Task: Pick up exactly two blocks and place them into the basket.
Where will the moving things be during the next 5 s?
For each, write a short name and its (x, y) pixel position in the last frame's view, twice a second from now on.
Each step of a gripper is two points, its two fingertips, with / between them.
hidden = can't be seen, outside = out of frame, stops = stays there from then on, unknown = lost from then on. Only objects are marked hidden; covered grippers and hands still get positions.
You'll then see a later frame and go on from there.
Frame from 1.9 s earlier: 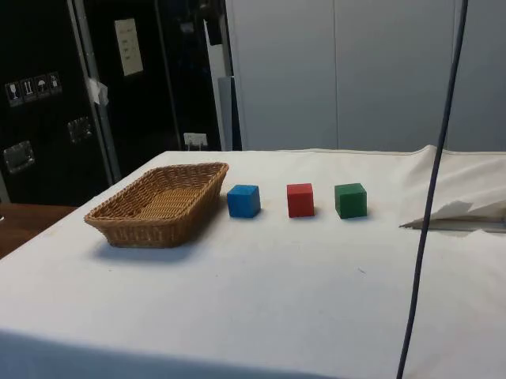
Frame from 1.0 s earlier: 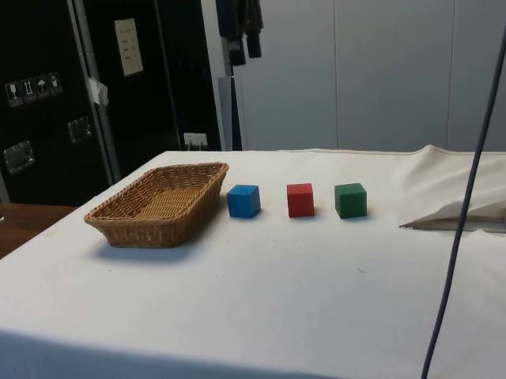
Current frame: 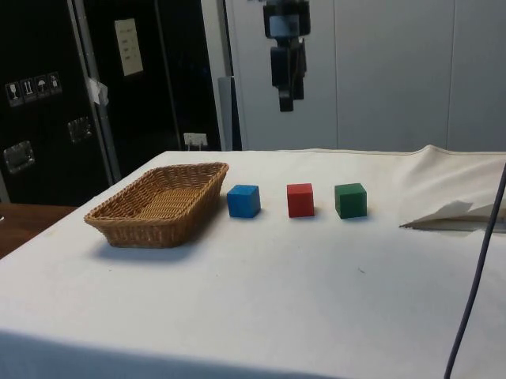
red block: (300, 201) (300, 201) (300, 201) (300, 201) (300, 201) (300, 201) (299, 197) (298, 195) (300, 178) (290, 157) (262, 148)
robot gripper: (286, 109)/(297, 97) (284, 140)/(293, 124) (291, 168)/(298, 149) (295, 189)/(300, 169) (297, 209)/(300, 186) (298, 216)/(300, 193) (296, 213)/(299, 196) (294, 208)/(299, 194) (296, 191)/(300, 177) (286, 170)/(292, 156) (257, 162)/(265, 148)

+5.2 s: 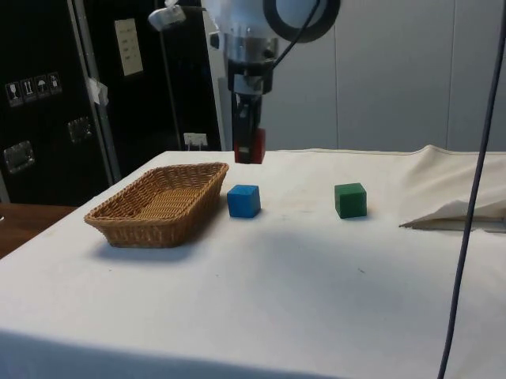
red block: (250, 146) (220, 144) (189, 145) (167, 162) (160, 185) (157, 200) (158, 205) stops
robot gripper: (244, 159)/(253, 146) (213, 157)/(225, 143) (180, 158)/(194, 144) (158, 176)/(173, 161) (151, 199)/(167, 183) (148, 213)/(164, 193) (146, 213)/(163, 188) (146, 205)/(163, 181) (153, 182)/(171, 161) (167, 162)/(184, 143) (186, 156)/(201, 137)

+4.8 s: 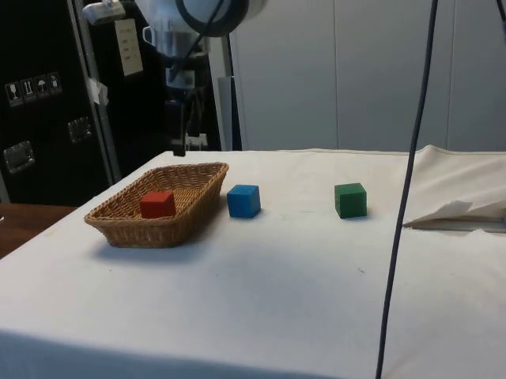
blue block: (244, 201) (244, 201) (244, 201) (244, 201) (244, 201) (244, 201) (244, 202) (242, 202) (238, 191) (229, 168) (213, 150)
robot gripper: (179, 154)/(195, 135) (197, 158)/(211, 140) (214, 163)/(228, 145) (228, 170)/(243, 152) (232, 184)/(250, 167) (233, 194)/(252, 178) (233, 203)/(248, 185) (234, 205)/(246, 188) (233, 193)/(243, 179) (223, 170)/(234, 157) (207, 151)/(218, 139)

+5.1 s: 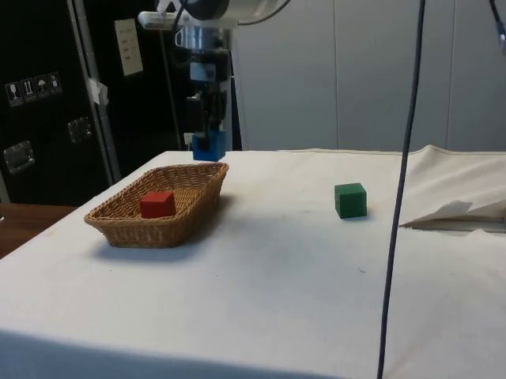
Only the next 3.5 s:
blue block: (210, 146) (198, 157) (186, 168) (186, 180) (187, 187) stops
robot gripper: (203, 148)/(215, 136) (192, 159)/(202, 146) (181, 170)/(190, 157) (182, 182)/(190, 167) (182, 184)/(192, 170) (179, 178)/(193, 166) (176, 158)/(191, 146) (173, 146)/(191, 134)

